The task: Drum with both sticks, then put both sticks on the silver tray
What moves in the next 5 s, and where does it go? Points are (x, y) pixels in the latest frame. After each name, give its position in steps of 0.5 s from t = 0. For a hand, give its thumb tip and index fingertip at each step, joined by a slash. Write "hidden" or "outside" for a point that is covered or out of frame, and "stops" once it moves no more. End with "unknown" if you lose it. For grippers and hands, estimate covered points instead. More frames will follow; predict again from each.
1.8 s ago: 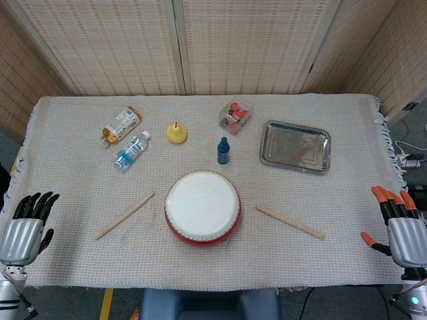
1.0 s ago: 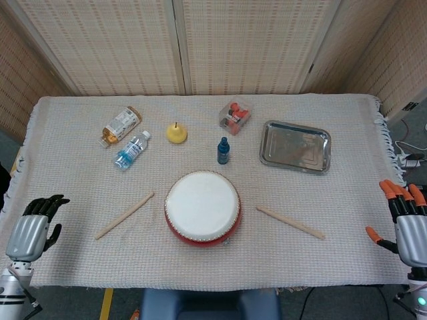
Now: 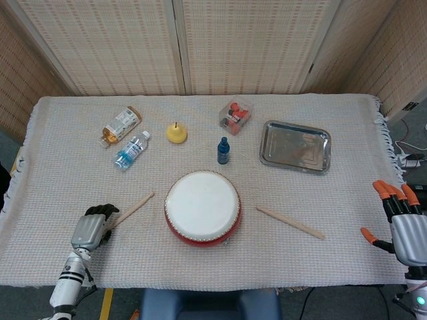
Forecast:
wooden drumstick: (125, 216) (125, 216) (124, 240) (116, 241) (114, 239) (114, 239) (114, 239) (115, 239) (119, 236) (112, 233) (102, 225)
left hand: (109, 231)/(118, 211) (111, 233)/(117, 215) (109, 234)/(114, 228) (97, 231)/(102, 225) (103, 234)/(112, 219) (114, 248)/(126, 234) (119, 252)/(129, 244) (121, 250)/(129, 247) (123, 248)/(128, 247) (116, 240)/(124, 229) (101, 226)/(115, 211)
right hand: (362, 229)/(374, 182) (359, 229)/(370, 183) (359, 229)/(371, 183) (358, 228)/(370, 182) (358, 229)/(369, 182) (357, 230)/(368, 183) (357, 231)/(369, 184) (358, 231)/(369, 185) (357, 231)/(367, 185) (355, 232)/(365, 185) (354, 233)/(364, 186)

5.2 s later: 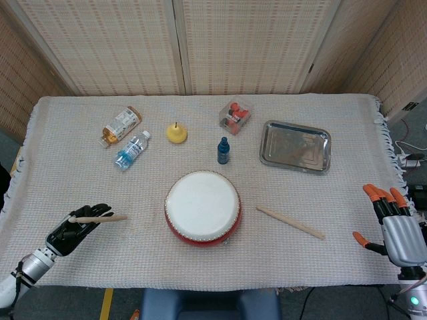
wooden drumstick: (98, 219) (100, 219) (93, 216) (96, 219) (100, 219) (101, 222) (105, 226) (107, 230) (111, 234) (114, 237) (116, 233)
left hand: (91, 217)/(110, 208) (85, 213)/(110, 206) (81, 210)/(107, 201) (89, 222)/(102, 202) (96, 222)/(106, 206) (107, 224)/(110, 213) (125, 225)/(115, 220) (134, 233)/(123, 229) (138, 239)/(126, 234) (140, 242)/(125, 238) (137, 237)/(126, 237)

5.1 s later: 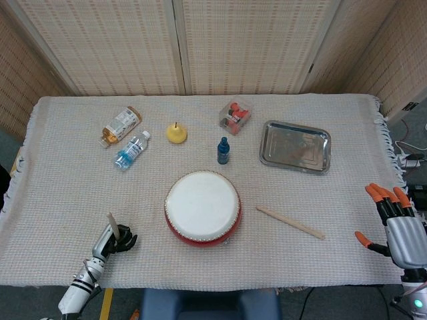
wooden drumstick: (116, 231) (111, 230) (101, 220) (95, 211) (95, 210) (96, 210) (96, 210) (94, 210) (94, 210) (91, 210) (87, 210)
wooden drumstick: (291, 223) (291, 223) (291, 223) (291, 223) (291, 222) (292, 220) (293, 209) (293, 209) (293, 209) (291, 207) (289, 197)
left hand: (136, 235)/(127, 237) (129, 231)/(121, 234) (108, 222)/(106, 219) (90, 216)/(95, 205) (88, 212)/(92, 202) (90, 213)/(94, 203) (91, 213)/(94, 203) (89, 213)/(93, 203) (90, 213)/(93, 204) (88, 213)/(91, 204) (85, 215)/(88, 205)
right hand: (356, 232)/(366, 187) (354, 232)/(365, 187) (349, 234)/(356, 189) (332, 236)/(333, 194) (316, 235)/(313, 198) (311, 230)/(307, 197) (304, 216)/(300, 196) (276, 210)/(274, 199) (275, 211)/(273, 203) (273, 209)/(273, 202) (279, 196)/(279, 187)

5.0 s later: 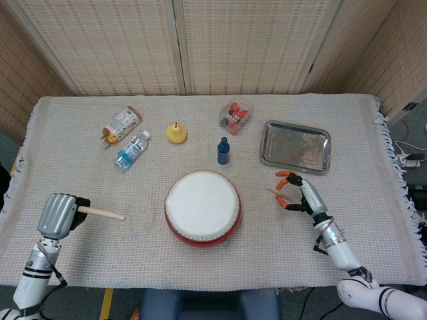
wooden drumstick: (87, 210) (88, 210) (88, 210) (86, 211) (85, 213) (85, 214) (86, 215) (86, 215) (89, 216) (107, 217) (123, 215)
wooden drumstick: (288, 197) (297, 192) (303, 189) (308, 188) (308, 192) (307, 193) (308, 196) (308, 196) (299, 194) (294, 199) (288, 183)
left hand: (85, 215)/(88, 205) (87, 214)/(89, 204) (87, 215)/(89, 205) (85, 216)/(88, 206) (85, 218)/(88, 208) (85, 219)/(89, 209) (86, 219)/(89, 209) (86, 220)/(88, 210) (88, 220)/(91, 210) (103, 221)/(109, 211) (115, 217)/(123, 207)
right hand: (278, 197)/(278, 188) (302, 184)/(292, 176) (308, 180)/(295, 168) (306, 185)/(292, 173) (302, 194)/(290, 185) (296, 203)/(289, 197) (293, 205)/(288, 201) (292, 203)/(286, 206) (288, 201)/(286, 205) (288, 203)/(289, 209) (280, 190)/(283, 195)

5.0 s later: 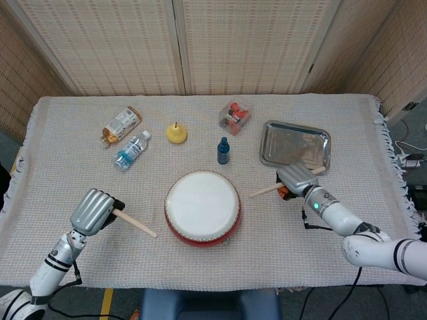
wooden drumstick: (123, 215) (147, 216) (154, 204) (156, 198) (156, 197) (158, 199) (157, 197) (153, 192) (153, 193) (160, 198) (156, 192)
wooden drumstick: (288, 183) (259, 177) (261, 173) (259, 176) (257, 176) (253, 172) (252, 173) (254, 177) (252, 176) (249, 170) (250, 174)
left hand: (115, 217)/(123, 207) (137, 213)/(145, 205) (143, 204)/(150, 196) (146, 198)/(151, 190) (146, 197)/(151, 189) (149, 199)/(154, 192) (148, 197)/(153, 189) (144, 194)/(149, 185) (145, 195)/(150, 186) (151, 200)/(156, 192) (146, 195)/(151, 185)
right hand: (280, 190)/(283, 195) (253, 184)/(256, 189) (255, 181)/(258, 186) (253, 183)/(257, 188) (252, 184)/(255, 189) (247, 180)/(251, 185) (246, 181)/(249, 185) (248, 185)/(251, 189) (247, 183)/(251, 188) (243, 177)/(246, 182) (245, 182)/(248, 187)

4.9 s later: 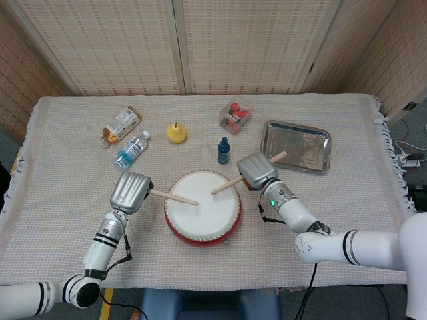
wooden drumstick: (157, 193) (153, 189) (160, 199) (140, 183) (125, 182) (109, 181) (104, 181) (102, 181) (117, 182) (144, 185) (164, 190)
wooden drumstick: (250, 173) (252, 178) (244, 168) (252, 179) (294, 155) (318, 145) (313, 152) (309, 152) stops
left hand: (147, 195)/(152, 186) (141, 192)/(147, 182) (150, 201)/(155, 193) (128, 187)/(133, 177) (115, 187)/(120, 177) (99, 187)/(103, 177) (94, 188)/(98, 178) (92, 188)/(96, 178) (106, 187)/(110, 177) (132, 188)/(138, 179) (151, 193)/(156, 184)
right hand: (244, 181)/(248, 186) (248, 185)/(251, 190) (239, 175)/(242, 180) (248, 186)/(251, 191) (285, 161)/(288, 165) (308, 150)/(310, 154) (302, 156)/(304, 143) (299, 154)/(300, 129) (291, 151)/(289, 127) (268, 163)/(262, 141) (228, 182)/(223, 165)

